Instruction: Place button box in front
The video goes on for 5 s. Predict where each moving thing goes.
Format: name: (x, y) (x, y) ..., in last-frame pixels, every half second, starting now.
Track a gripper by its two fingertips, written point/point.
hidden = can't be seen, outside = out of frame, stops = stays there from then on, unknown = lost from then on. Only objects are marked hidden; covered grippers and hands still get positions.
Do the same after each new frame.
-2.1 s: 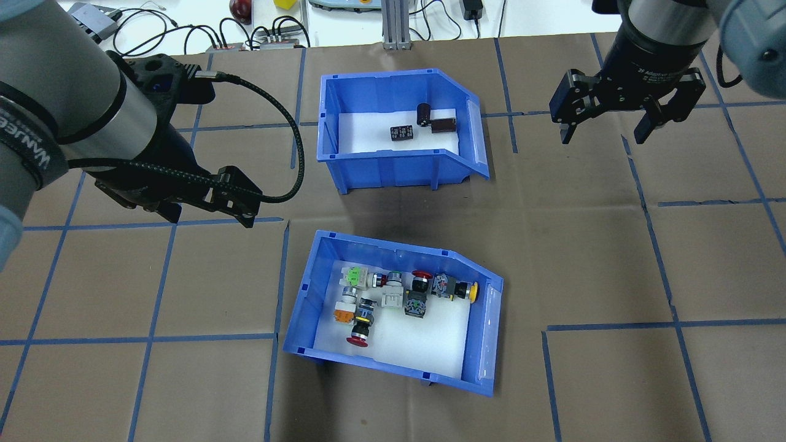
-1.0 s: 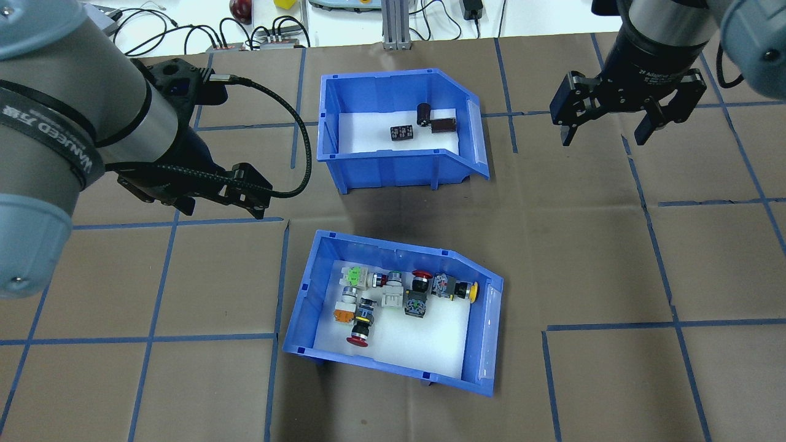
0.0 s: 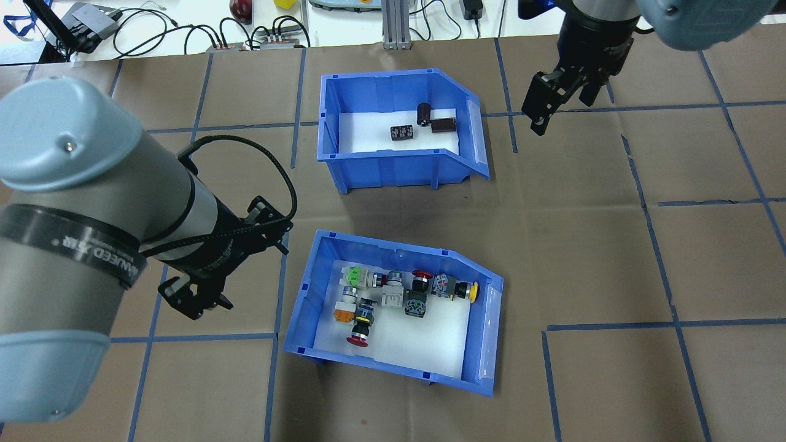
blue bin with push buttons: (395, 312) (395, 312) (395, 312) (395, 312) (395, 312) (395, 312) (395, 312) (386, 311) (367, 256) (365, 174) (385, 134)
blue bin with dark capacitors: (403, 130) (403, 130) (403, 130) (403, 130) (403, 130) (403, 130) (413, 122) (463, 95) (546, 99) (617, 121) (634, 138)
robot's left gripper: (227, 298)/(279, 251) (279, 377)/(304, 312) (323, 390)/(335, 328) (337, 388)/(346, 328) (347, 384)/(354, 328) (365, 390)/(371, 342) (385, 381)/(386, 375) (383, 374)/(383, 374) (354, 318)/(354, 318) (351, 220)/(351, 220) (384, 166)/(384, 166)
robot's right gripper: (538, 132)/(585, 105) (474, 134)/(495, 96) (418, 153)/(426, 112) (391, 176)/(395, 137) (381, 186)/(384, 151) (381, 176)/(381, 169) (388, 153)/(388, 150) (438, 123)/(438, 121) (529, 127)/(529, 126) (621, 155)/(620, 153) (635, 187)/(634, 185)

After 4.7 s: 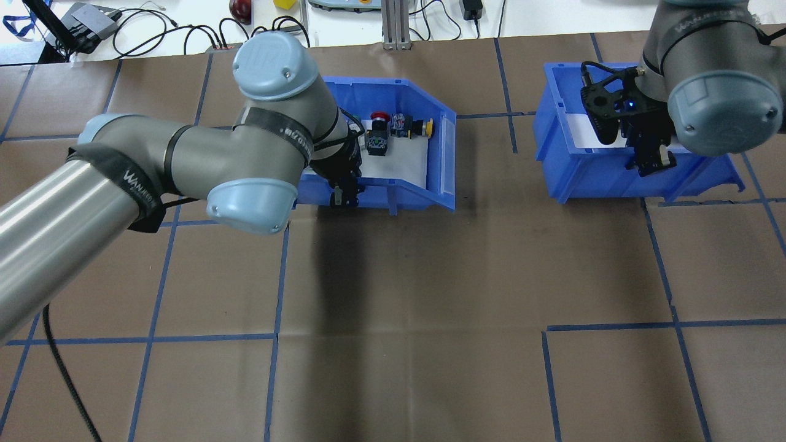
blue bin with push buttons: (370, 144) (392, 129) (408, 122) (408, 129) stops
blue bin with dark capacitors: (634, 131) (634, 142) (634, 149) (634, 149) (632, 155) (627, 170) (608, 200) (570, 230) (509, 242) (471, 249) (453, 256)
robot's left gripper: (360, 192)/(360, 192) (397, 162)/(397, 162) (413, 158)/(413, 154) (399, 173)/(401, 138) (337, 178)/(364, 137) (251, 200)/(324, 168) (173, 194)/(254, 186) (162, 188)/(236, 195) (171, 191)/(242, 199) stops
robot's right gripper: (632, 169)/(631, 168) (633, 189)/(632, 187) (631, 190)/(630, 188) (631, 190)/(630, 187) (630, 196)/(629, 194) (628, 213)/(627, 211) (605, 247)/(604, 244) (560, 278)/(559, 275) (493, 297)/(492, 294) (431, 305)/(431, 302) (425, 309)/(424, 303)

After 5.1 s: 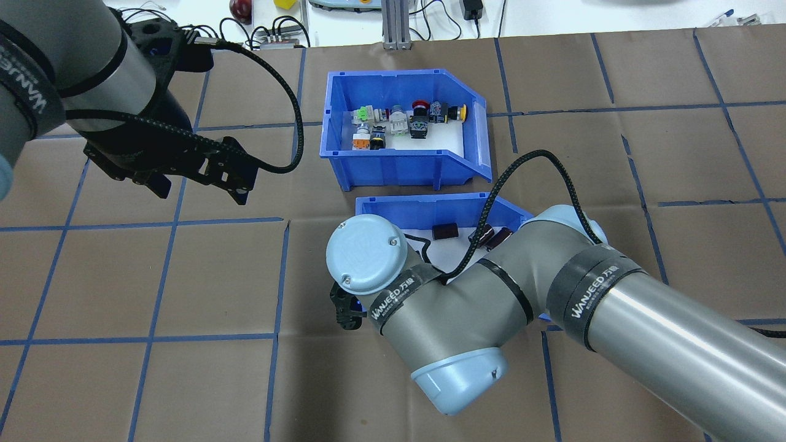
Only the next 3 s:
robot's right gripper: (425, 313)/(424, 301) (439, 332)/(433, 276) (492, 299)/(488, 239) (546, 243)/(567, 188) (559, 182)/(614, 155) (555, 162)/(620, 157) (558, 160)/(625, 161)

